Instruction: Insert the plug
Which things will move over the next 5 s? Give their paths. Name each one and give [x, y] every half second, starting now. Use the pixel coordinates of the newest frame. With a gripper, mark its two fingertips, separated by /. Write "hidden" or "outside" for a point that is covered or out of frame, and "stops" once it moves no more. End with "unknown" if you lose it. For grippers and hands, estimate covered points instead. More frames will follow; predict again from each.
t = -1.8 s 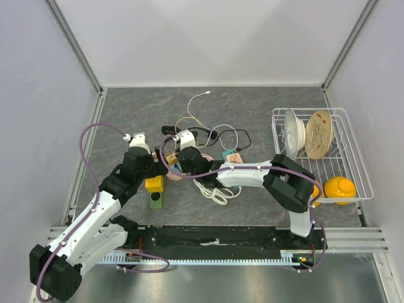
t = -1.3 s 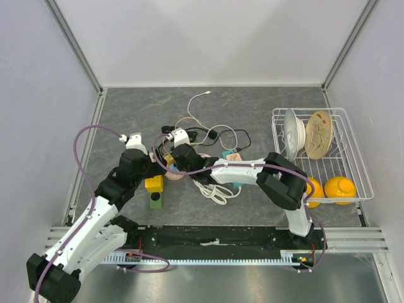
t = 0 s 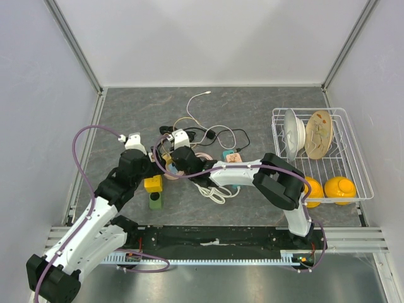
round pink socket with yellow and blue plugs: [174, 169] [174, 169] [175, 176] [180, 183] [182, 187] [184, 190] stops
coiled white cord: [215, 190] [215, 190] [215, 191] [222, 193] [225, 195] [227, 196] stops
coiled pink cord: [201, 162] [202, 162] hidden [205, 172] [207, 174] [208, 176] stops
robot's left gripper: [145, 164]/[164, 161] [144, 166]/[163, 163] [150, 168]/[169, 166] [151, 164]/[169, 161] [155, 170]/[172, 168] [161, 179]/[173, 178] [163, 183]/[175, 181] [172, 190]/[180, 189] [176, 192]/[180, 191] stops
robot's right gripper: [179, 160]/[182, 159] [178, 161]/[182, 159] [181, 165]/[184, 163] [185, 172]/[190, 169] [186, 176]/[193, 171] [189, 180]/[195, 175] stops

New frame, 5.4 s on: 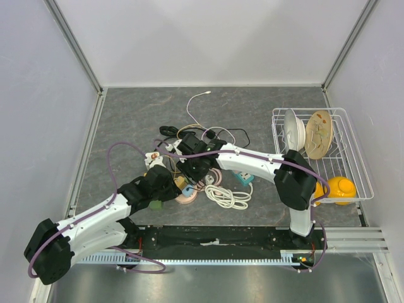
small mint green plug: [189, 179] [188, 178] [188, 178] [188, 177] [188, 177] [189, 178] [189, 179] [190, 179] [190, 179] [194, 160] [203, 140]
round pink socket with yellow and blue plugs: [186, 192] [186, 192] [186, 192] [186, 192] [186, 192] [186, 192] [186, 192] [186, 192] [186, 192] [186, 191] [192, 186]
robot's left gripper: [178, 192]/[180, 191] [178, 192]/[180, 191] [178, 192]/[180, 191] [178, 192]/[180, 191] [176, 192]/[179, 191] [176, 192]/[179, 192] [176, 192]/[179, 191] [176, 192]/[178, 192] [176, 192]/[178, 192] [176, 193]/[178, 192] [191, 180]/[193, 179]
robot's right gripper: [191, 183]/[195, 178] [189, 182]/[193, 177] [193, 181]/[193, 181] [193, 181]/[193, 181] [194, 181]/[194, 181] [193, 182]/[195, 179] [194, 183]/[200, 177] [188, 179]/[195, 172] [188, 177]/[194, 171] [192, 171]/[192, 171] [210, 136]/[211, 135]

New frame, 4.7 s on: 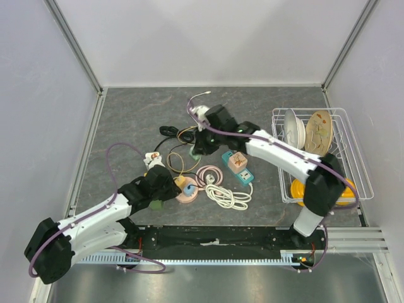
small mint green plug: [196, 153] [206, 141] [208, 144] [203, 146] hidden hidden hidden hidden hidden hidden hidden
round pink socket with yellow and blue plugs: [187, 191] [194, 184] [197, 181] stops
green power strip with yellow and white cubes: [155, 181] [155, 181] [155, 181] [157, 180] [167, 180] [176, 179] stops
coiled white cord: [229, 196] [235, 196] [239, 195] stops
coiled pink cord: [210, 177] [218, 174] [222, 174] [222, 174] [222, 174] [222, 174] [222, 174] [222, 174] hidden hidden hidden
robot's left gripper: [178, 191]/[180, 191] [185, 172]/[195, 169] [144, 176]/[161, 169] [148, 183]/[166, 176] [170, 179]/[182, 172] [162, 186]/[167, 180] [160, 186]/[165, 180] [162, 187]/[167, 181] stops
robot's right gripper: [196, 151]/[197, 151] [214, 139]/[216, 138] [209, 141]/[211, 140] [205, 146]/[207, 144] [194, 154]/[197, 152] [178, 167]/[181, 164] [179, 171]/[182, 169] [176, 170]/[179, 168] [176, 171]/[179, 169] [175, 174]/[178, 172] [174, 175]/[177, 173]

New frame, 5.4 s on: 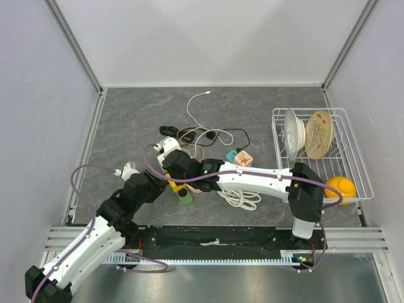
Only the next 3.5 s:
round pink socket with yellow and blue plugs: [198, 181] [198, 181] [198, 181] [198, 180] [200, 178] [205, 173] [207, 170] [207, 170]
teal power strip with pink cube: [243, 165] [243, 165] [243, 165] [243, 165] [244, 165] [251, 164] stops
coiled pink cord: hidden hidden hidden [222, 174] [222, 174] hidden hidden [234, 169]
robot's left gripper: [162, 188]/[167, 182] [162, 188]/[167, 182] [161, 189]/[167, 183] [160, 191]/[166, 185] [159, 192]/[166, 186] [150, 173]/[163, 164] [115, 142]/[138, 137] [58, 132]/[88, 125]
robot's right gripper: [175, 177]/[178, 174] [176, 176]/[179, 174] [174, 177]/[177, 174] [170, 179]/[173, 176] [167, 178]/[171, 175] [182, 189]/[196, 178] [218, 131]/[239, 128] [272, 96]/[298, 100]

